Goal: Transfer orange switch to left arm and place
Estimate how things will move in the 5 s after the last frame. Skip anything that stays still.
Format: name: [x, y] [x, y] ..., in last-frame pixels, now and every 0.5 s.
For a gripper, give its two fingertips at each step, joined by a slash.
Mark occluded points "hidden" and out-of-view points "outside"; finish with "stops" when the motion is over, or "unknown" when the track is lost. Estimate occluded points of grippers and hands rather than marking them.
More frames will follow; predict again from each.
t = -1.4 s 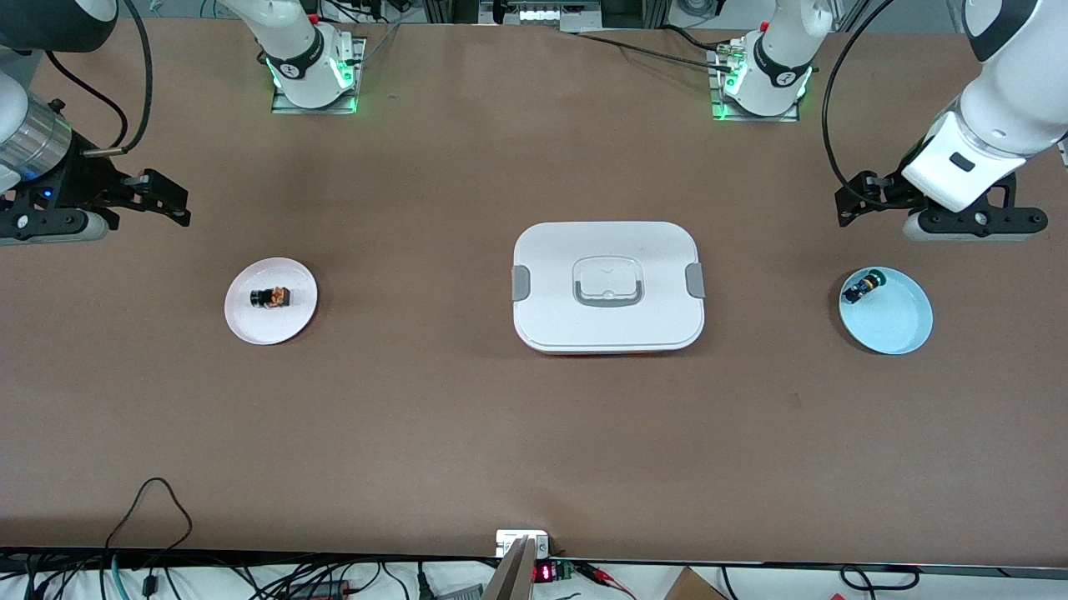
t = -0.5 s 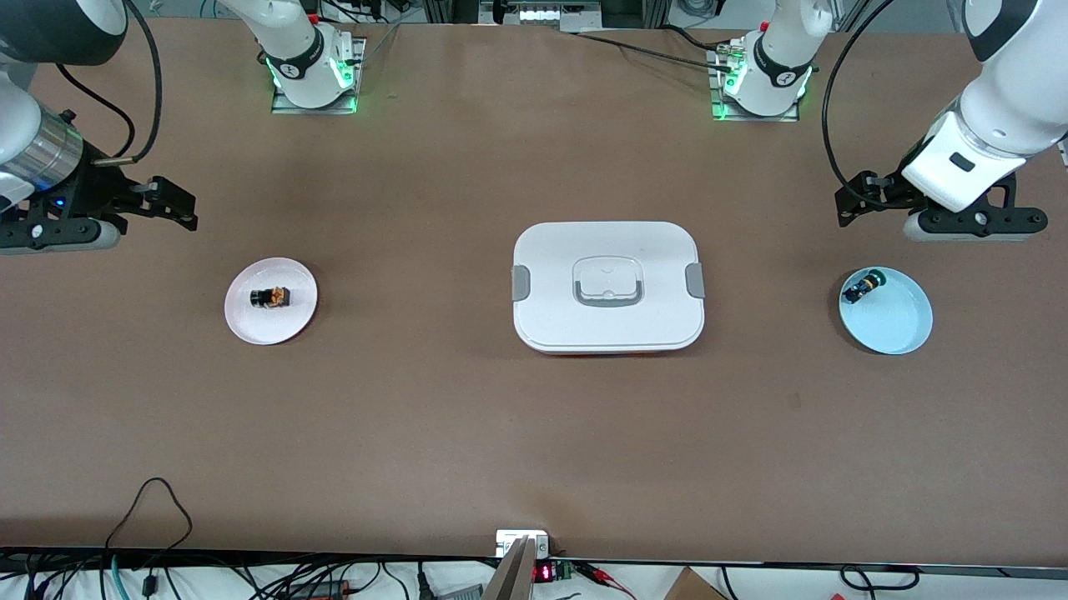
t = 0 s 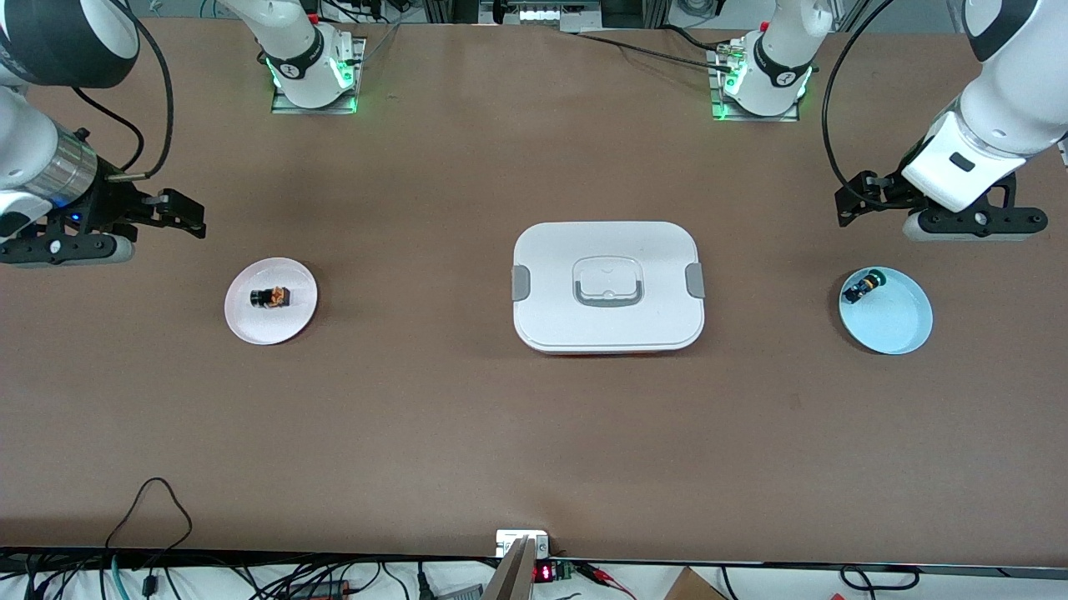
orange and black switch: [270, 298] [270, 298] [270, 298] [270, 298] [270, 298] [270, 298] [272, 297] [274, 295] [276, 292] [313, 277] [360, 257]
robot's right gripper: [138, 236]/[201, 233] [168, 269]/[226, 267] [201, 292]/[253, 289] [235, 301]/[281, 298] [240, 298]/[284, 296] [248, 298]/[291, 295] [251, 299]/[285, 295] [249, 303]/[281, 297] [255, 300]/[289, 292] [253, 305]/[288, 294] [295, 301]/[331, 278]

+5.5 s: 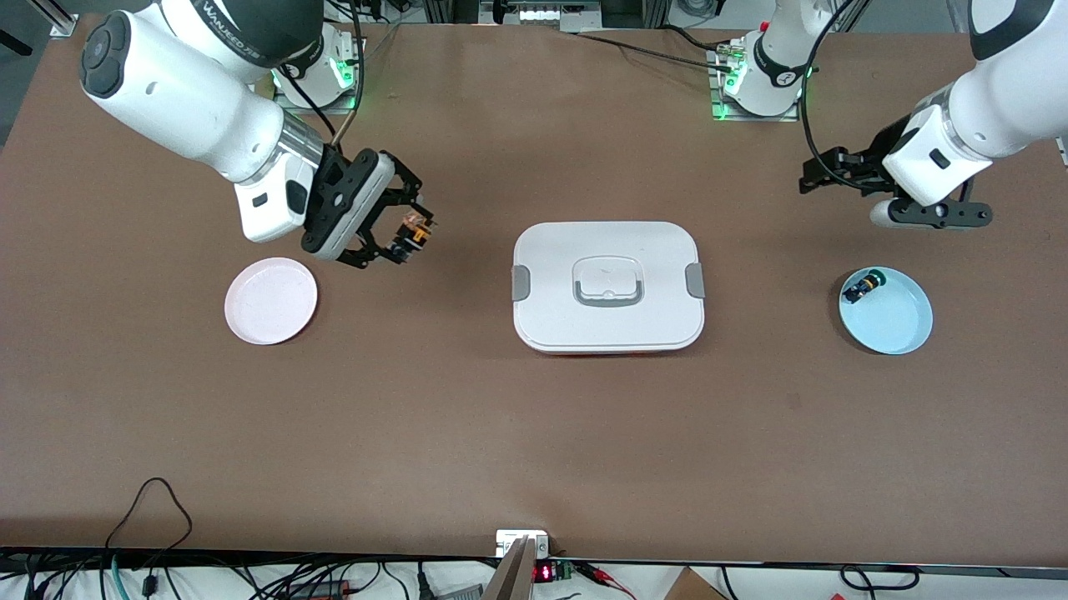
orange and black switch: [412, 235] [468, 218] [526, 182] [550, 180] [566, 180] [571, 179] [572, 178] [572, 178] [573, 178] [585, 185] [635, 211]
robot's left gripper: [804, 188]/[861, 192] [747, 163]/[790, 172] [684, 159]/[711, 170] [640, 148]/[648, 163] [610, 155]/[614, 176] [575, 151]/[581, 175] [563, 156]/[566, 167] [563, 156]/[566, 167] [563, 156]/[566, 167] [567, 160]/[572, 171] [623, 189]/[634, 202]
robot's right gripper: [396, 258]/[424, 219] [465, 247]/[481, 199] [531, 207]/[536, 155] [556, 210]/[558, 157] [573, 207]/[573, 155] [579, 201]/[579, 150] [578, 205]/[579, 153] [578, 205]/[579, 154] [575, 207]/[577, 137] [547, 227]/[554, 158] [464, 271]/[479, 208]

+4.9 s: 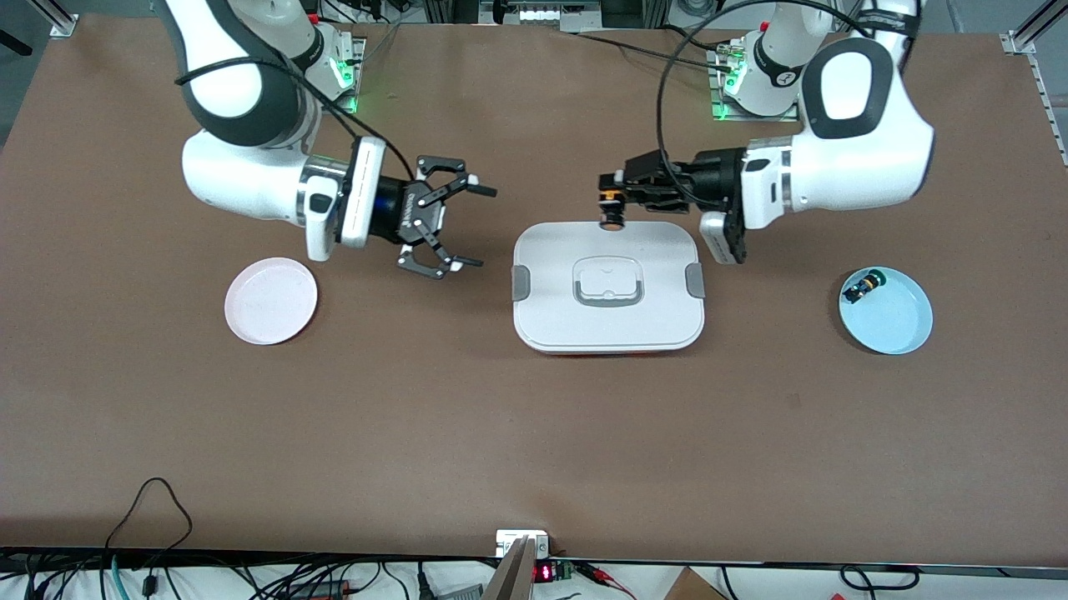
orange and black switch: [612, 203] [703, 232] [794, 261] [881, 290] [899, 304] [894, 318] stops
robot's left gripper: [598, 182]/[607, 194] [698, 214]/[712, 228] [782, 234]/[799, 252] [854, 268]/[864, 289] [911, 293]/[917, 313] [903, 313]/[907, 332] [898, 315]/[902, 333] [906, 306]/[914, 343] [932, 278]/[944, 325] [912, 244]/[944, 288] [892, 234]/[940, 266]
robot's right gripper: [484, 261]/[496, 196] [436, 266]/[455, 209] [394, 254]/[431, 222] [320, 222]/[371, 212] [159, 223]/[223, 227] [113, 228]/[180, 228] [105, 220]/[172, 219] [109, 219]/[175, 217] [102, 215]/[169, 212] stops

